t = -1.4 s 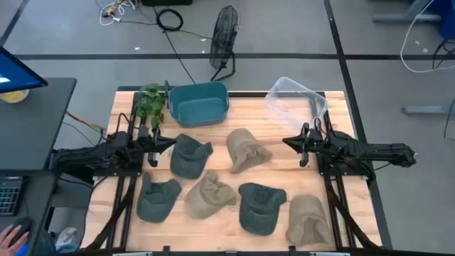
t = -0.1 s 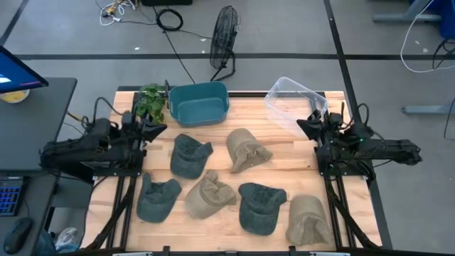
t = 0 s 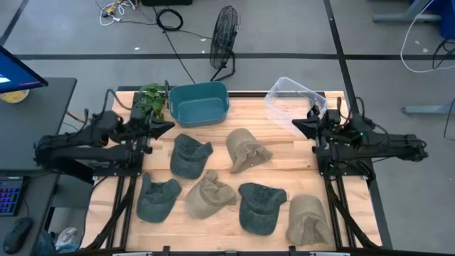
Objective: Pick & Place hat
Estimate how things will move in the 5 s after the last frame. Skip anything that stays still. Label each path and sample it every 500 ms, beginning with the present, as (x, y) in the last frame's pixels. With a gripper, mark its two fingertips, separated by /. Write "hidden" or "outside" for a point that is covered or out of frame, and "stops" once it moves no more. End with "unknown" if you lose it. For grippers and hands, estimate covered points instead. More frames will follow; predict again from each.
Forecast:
dark green cap: (190, 156) (190, 156) (190, 156) (190, 156) (197, 147) (205, 139) (200, 115) (199, 104) (202, 104) (201, 100) (199, 101)
robot's left gripper: (176, 124)/(176, 124) (189, 122)/(190, 127) (191, 144)/(193, 151) (191, 157)/(193, 163) (191, 160)/(191, 161) (201, 152)/(201, 153) (200, 108)/(200, 108) (203, 97)/(203, 97) (205, 101)/(205, 101) (205, 92)/(206, 92) (201, 100)/(202, 100)
robot's right gripper: (290, 122)/(290, 122) (271, 127)/(272, 124) (259, 137)/(261, 128) stops

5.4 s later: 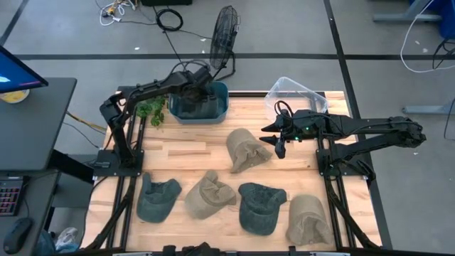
dark green cap: (156, 199) (156, 199) (156, 199) (157, 200) (159, 203) (161, 205) (177, 191) (192, 135) (199, 109) (202, 99) (201, 100)
robot's left gripper: (201, 101)/(205, 101) (194, 118)/(197, 122) (167, 165)/(170, 175) (154, 190)/(156, 200) (158, 196)/(160, 205) (159, 203)/(159, 203) (180, 191)/(180, 191) (193, 128)/(193, 128) (197, 90)/(197, 90) (202, 89)/(202, 89) (203, 94)/(204, 94)

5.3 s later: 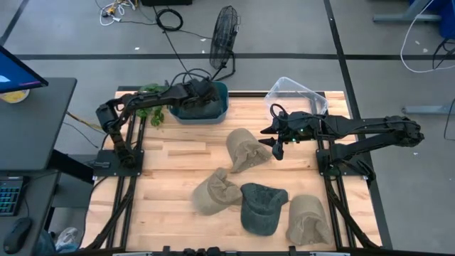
dark green cap: (262, 208) (262, 208) (262, 208) (262, 208) (257, 200) (247, 186) (238, 172) (235, 167) (234, 165) (233, 158) (221, 134)
robot's left gripper: (203, 99)/(206, 98) (204, 84)/(209, 84) (212, 86)/(217, 88) (211, 87)/(216, 89) (214, 91)/(218, 94) (220, 132)/(220, 138) (230, 161)/(229, 167) (239, 161)/(237, 167) (234, 162)/(233, 167) (233, 164)/(233, 165) (222, 135)/(222, 135)
robot's right gripper: (259, 141)/(261, 133) (259, 149)/(260, 140) (269, 194)/(266, 185) (266, 213)/(265, 203) (265, 212)/(264, 207) (265, 198)/(265, 198) (247, 171)/(247, 171) (243, 168)/(243, 168) (240, 163)/(239, 163) (240, 160)/(239, 157) (244, 149)/(246, 138)

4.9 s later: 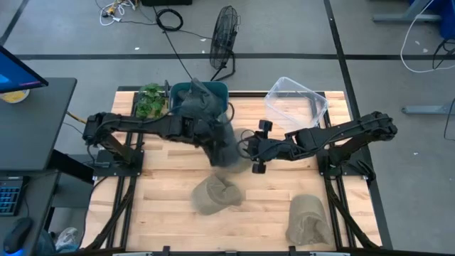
dark green cap: (224, 142) (210, 105) (203, 101) stops
tan cap: (247, 151) (247, 151) (247, 151) (247, 151) (247, 151) (247, 151) (247, 151) (247, 151) (248, 150) (260, 139) (281, 98)
robot's left gripper: (226, 145)/(226, 145) (213, 103)/(213, 103) (206, 93)/(206, 93) (207, 98)/(207, 98) (203, 96)/(207, 98) (209, 90)/(214, 94) (209, 98)/(214, 104) stops
robot's right gripper: (244, 149)/(245, 139) (244, 150)/(246, 139) (244, 148)/(246, 137) (245, 145)/(247, 135) (245, 149)/(247, 138) (250, 154)/(251, 144) (247, 151)/(247, 142) (246, 148)/(246, 140) (246, 145)/(246, 145) (261, 136)/(261, 136) (292, 90)/(292, 90)

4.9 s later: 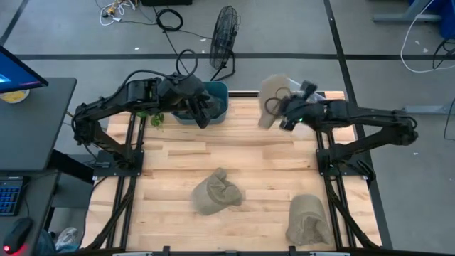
tan cap: (277, 101) (298, 84) (294, 94) (294, 99) (298, 103) (302, 106) stops
robot's left gripper: (209, 98)/(214, 103) (209, 98)/(214, 104) (209, 98)/(214, 104) (209, 98)/(214, 104) (209, 98)/(214, 104) (210, 102)/(214, 107) (206, 154)/(208, 160) (207, 173)/(211, 177) (210, 168)/(215, 171) (212, 175)/(216, 178) (216, 180)/(216, 180)
robot's right gripper: (285, 98)/(285, 98) (305, 82)/(305, 82) (299, 93)/(299, 93) (292, 99)/(292, 99) (294, 103)/(295, 101) (292, 107)/(297, 100) (264, 128)/(266, 120) (246, 167)/(246, 158) (246, 175)/(246, 165) stops

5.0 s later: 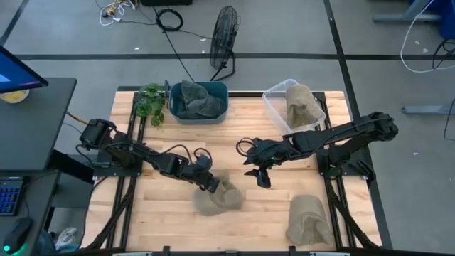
tan cap: (218, 196) (228, 190) (238, 185) (250, 177) (281, 129) (294, 111) (294, 108) (295, 111) stops
robot's left gripper: (216, 180)/(216, 180) (238, 173)/(238, 173) (243, 168)/(243, 168) (241, 161)/(242, 165) (240, 150)/(243, 156) (240, 149)/(243, 155) stops
robot's right gripper: (245, 175)/(244, 165) (240, 176)/(239, 166) (244, 170)/(243, 162) (250, 162)/(250, 160) (280, 114)/(280, 113) (296, 86)/(296, 85) (289, 95)/(289, 94) (290, 108)/(290, 104) (294, 109)/(294, 101) (287, 125)/(287, 115) (294, 176)/(292, 165)

